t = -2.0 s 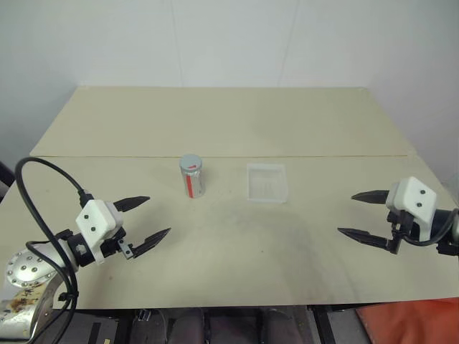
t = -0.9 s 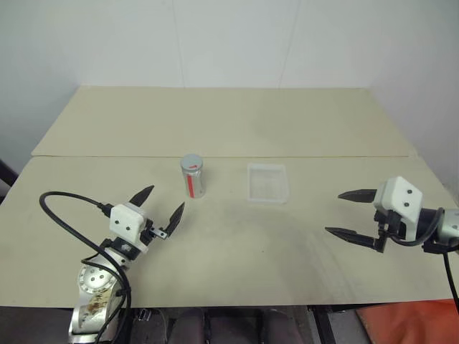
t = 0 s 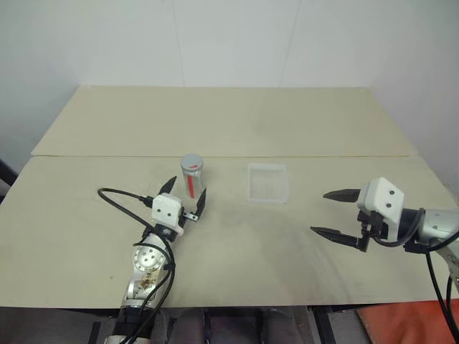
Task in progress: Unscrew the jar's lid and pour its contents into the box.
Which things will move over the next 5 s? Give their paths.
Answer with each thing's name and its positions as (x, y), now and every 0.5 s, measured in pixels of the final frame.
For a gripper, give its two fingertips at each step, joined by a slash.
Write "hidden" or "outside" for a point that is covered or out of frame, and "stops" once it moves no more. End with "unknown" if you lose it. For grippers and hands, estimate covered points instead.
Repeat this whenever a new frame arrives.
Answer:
silver jar with red stripe: (194, 179) (194, 178) (197, 177) (198, 177) (199, 178) (193, 161) (213, 176) (228, 182) (229, 182) (231, 184) (236, 187)
gray lid with red mark: (192, 162) (193, 161) (196, 161) (197, 161) (199, 161) (191, 145) (211, 159) (228, 166) (230, 166) (232, 168) (238, 171)
left gripper: (176, 176)/(206, 188) (177, 173)/(207, 182) (183, 167)/(213, 175) (188, 166)/(215, 172) (191, 170)/(209, 172) (184, 156)/(206, 158) (204, 173)/(227, 179) (219, 176)/(238, 189) (220, 176)/(240, 190) (222, 177)/(242, 191) (226, 178)/(248, 193)
right gripper: (323, 196)/(310, 227) (323, 196)/(311, 227) (324, 197)/(311, 228) (325, 197)/(311, 228) (326, 197)/(311, 228) (317, 173)/(298, 203) (249, 152)/(224, 174) (237, 150)/(211, 172) (235, 150)/(210, 170) (230, 155)/(215, 172) (231, 158)/(223, 180)

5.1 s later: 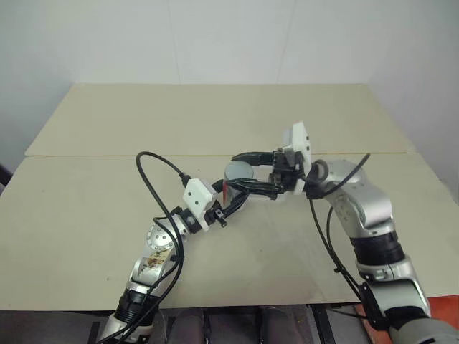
right gripper: (231, 159)/(225, 182) (224, 164)/(232, 188) (226, 160)/(233, 190) (249, 144)/(242, 178) (238, 147)/(212, 173) (241, 151)/(215, 176) (239, 155)/(215, 178) (237, 158)/(220, 176) (229, 158)/(225, 181) (222, 156)/(227, 180) (235, 134)/(242, 171)

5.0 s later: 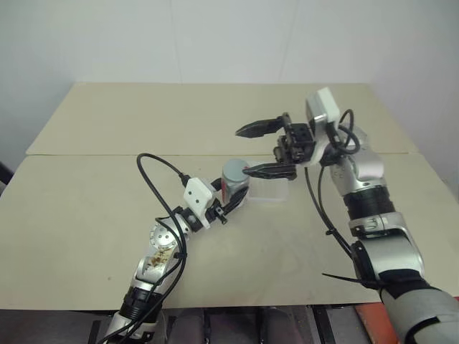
right gripper: (235, 134)/(242, 171) (237, 135)/(219, 170) (238, 142)/(212, 171) (238, 146)/(212, 171) (242, 148)/(216, 172) (252, 153)/(227, 178) (260, 155)/(238, 183) (240, 144)/(215, 171) (243, 143)/(218, 168) (254, 150)/(231, 176) (258, 155)/(237, 183)

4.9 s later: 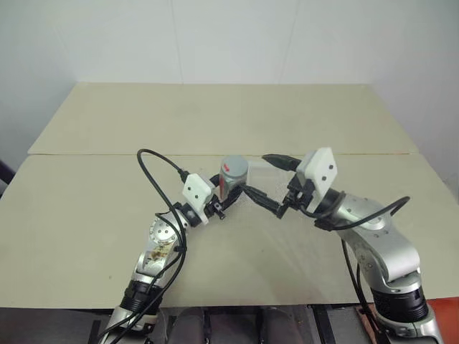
gray lid with red mark: (235, 166) (235, 166) (237, 166) (237, 166) (238, 165) (243, 163) (241, 162) (237, 165) (238, 167) (242, 173) (242, 172)
left gripper: (224, 173)/(245, 184) (224, 173)/(245, 185) (225, 173)/(246, 185) (226, 173)/(246, 186) (226, 173)/(246, 185) (227, 171)/(247, 184) (226, 170)/(247, 184) (225, 172)/(246, 185) (227, 175)/(247, 188) (230, 180)/(250, 193) (230, 179)/(250, 193)
right gripper: (261, 156)/(240, 185) (247, 149)/(223, 174) (244, 153)/(223, 175) (242, 155)/(223, 175) (242, 155)/(225, 173) (247, 153)/(230, 168) (244, 152)/(228, 169) (239, 153)/(224, 174) (238, 151)/(221, 174) (238, 151)/(219, 176) (241, 158)/(225, 178)

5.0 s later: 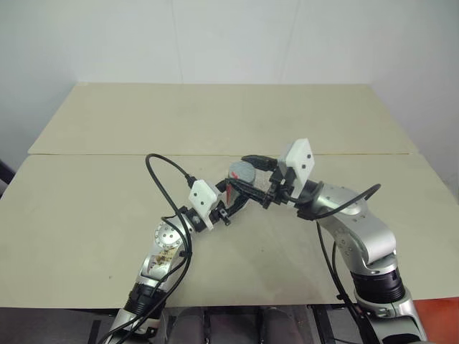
silver jar with red stripe: (240, 187) (240, 187) (238, 186) (244, 192) (247, 197) (244, 192) (236, 177) (226, 156) (251, 132) (270, 137) (262, 125)
gray lid with red mark: (242, 172) (242, 172) (240, 171) (245, 175) (236, 169) (301, 174) (318, 212) (319, 223) (324, 225) stops
left gripper: (230, 179)/(250, 193) (230, 179)/(250, 193) (229, 178)/(250, 192) (234, 181)/(258, 196) (238, 188)/(261, 202) (235, 185)/(258, 196) (226, 171)/(249, 182) (218, 149)/(238, 162) (245, 122)/(259, 123) (274, 127)/(283, 132) (260, 121)/(268, 116)
right gripper: (241, 158)/(225, 178) (240, 159)/(225, 177) (237, 157)/(223, 177) (235, 163)/(235, 187) (225, 157)/(227, 179) (299, 162)/(287, 178) (320, 203)/(303, 211) (326, 183)/(300, 196) (312, 187)/(286, 206) (310, 193)/(282, 210) (313, 191)/(284, 208)

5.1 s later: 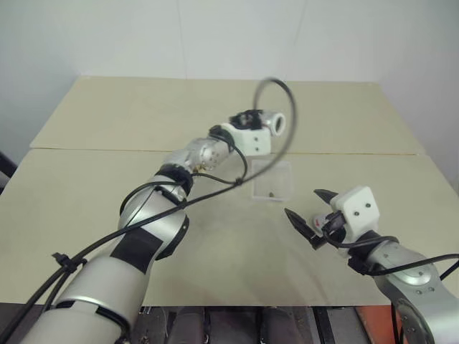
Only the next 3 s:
silver jar with red stripe: (259, 121) (234, 147) (217, 173) (216, 178) (214, 179) stops
left gripper: (255, 119)/(263, 111) (225, 138)/(243, 150) (208, 168)/(228, 173) (201, 179)/(224, 188) (187, 188)/(213, 205) (168, 186)/(192, 211) (169, 181)/(194, 209)
right gripper: (313, 191)/(284, 208) (313, 192)/(285, 209) (308, 193)/(283, 211) (309, 194)/(284, 213) (317, 200)/(294, 222) (347, 216)/(332, 248) (356, 213)/(342, 247)

